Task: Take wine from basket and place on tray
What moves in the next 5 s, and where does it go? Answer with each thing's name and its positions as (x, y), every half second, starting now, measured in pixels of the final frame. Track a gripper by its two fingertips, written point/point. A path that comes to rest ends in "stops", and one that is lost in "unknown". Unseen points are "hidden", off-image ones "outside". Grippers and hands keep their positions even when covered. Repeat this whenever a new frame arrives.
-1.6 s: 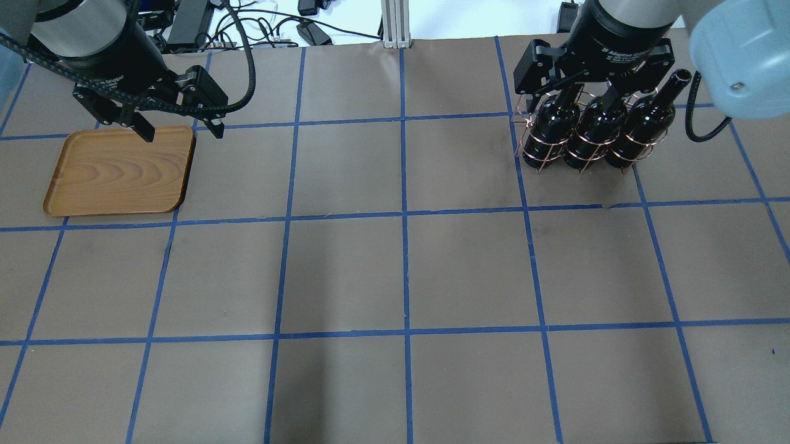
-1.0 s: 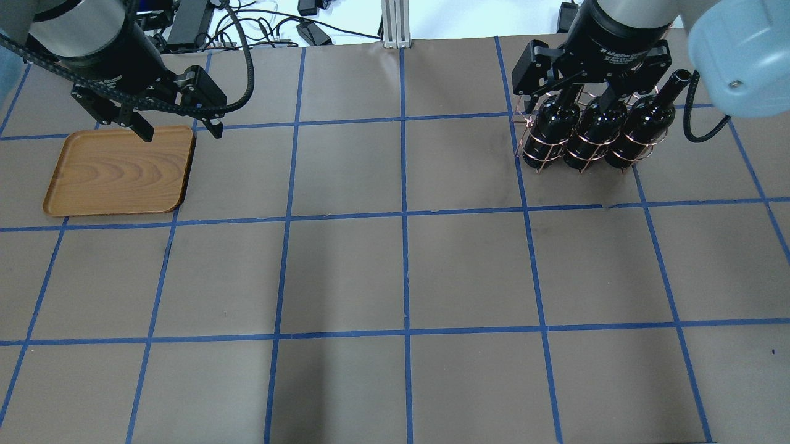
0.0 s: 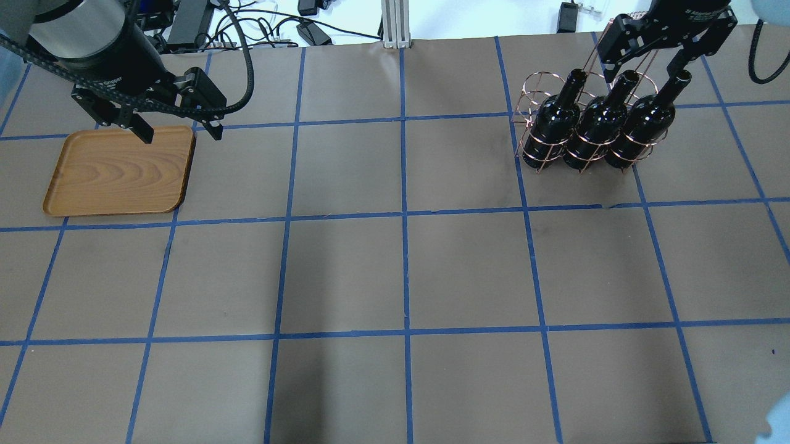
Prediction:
dark wine bottle: (600, 123) (600, 123) (600, 123) (600, 123) (610, 105) (638, 91) (574, 150) (495, 212) (423, 248) (405, 264) (388, 280)
robot's left gripper: (154, 137)/(217, 134) (153, 137)/(217, 134) (154, 141)/(218, 138) (152, 146)/(216, 142) (112, 146)/(179, 143) (50, 145)/(118, 141) (27, 148)/(94, 145) stops
robot's right gripper: (612, 75)/(673, 71) (606, 82)/(662, 78) (600, 86)/(651, 82) (610, 89)/(635, 88) (627, 67)/(647, 65) (664, 43)/(687, 41) (633, 102)/(659, 103) (489, 176)/(512, 179) (397, 231)/(417, 237) (370, 259)/(390, 266) (367, 261)/(387, 268)

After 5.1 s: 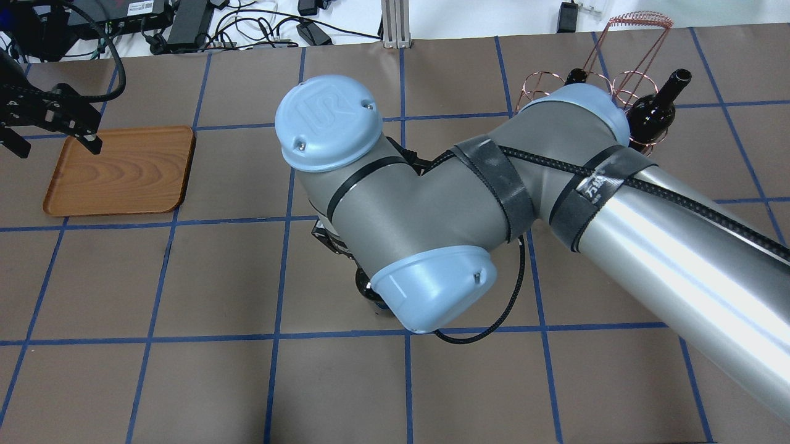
robot's left gripper: (29, 152)/(96, 148) (29, 152)/(96, 149) (33, 152)/(100, 149) (37, 155)/(104, 152) (56, 153)/(122, 148) (157, 151)/(222, 149) (264, 184)/(332, 185) (324, 232)/(390, 236) (339, 253)/(398, 257) (350, 261)/(403, 266) (359, 264)/(396, 268)
robot's right gripper: (367, 261)/(387, 268) (368, 261)/(389, 268) (352, 243)/(407, 261) (391, 189)/(454, 202) (500, 137)/(571, 140) (569, 119)/(643, 115) (571, 132)/(645, 127) stops

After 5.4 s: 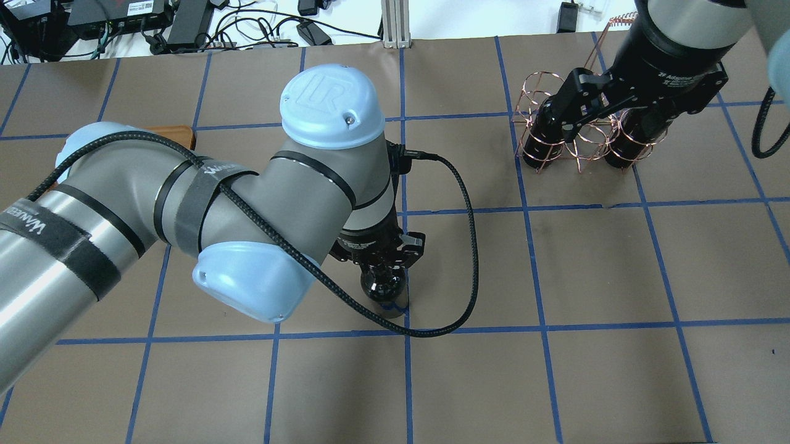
dark wine bottle: (384, 284) (382, 275) (313, 232) (234, 184) (156, 147) (103, 140) (87, 139) (89, 140) (90, 139) stops
robot's left gripper: (364, 266)/(391, 269) (366, 260)/(387, 263) (312, 190)/(333, 192) (209, 129)/(230, 129) (102, 108)/(121, 110) (42, 100)/(59, 103) (30, 106)/(46, 110) (35, 108)/(50, 112) (36, 106)/(52, 109) (2, 94)/(47, 104) outside/(26, 106)

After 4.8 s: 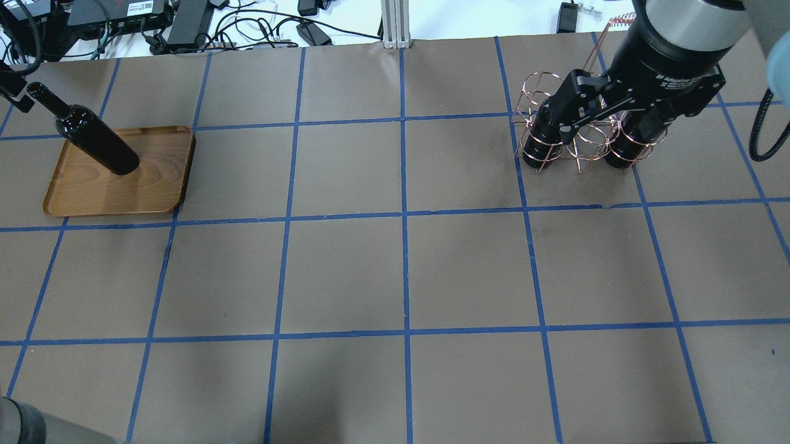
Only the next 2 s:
robot's left gripper: outside/(26, 105) (16, 101)/(74, 107) (110, 113)/(176, 113) (160, 123)/(228, 125) (168, 132)/(236, 135)

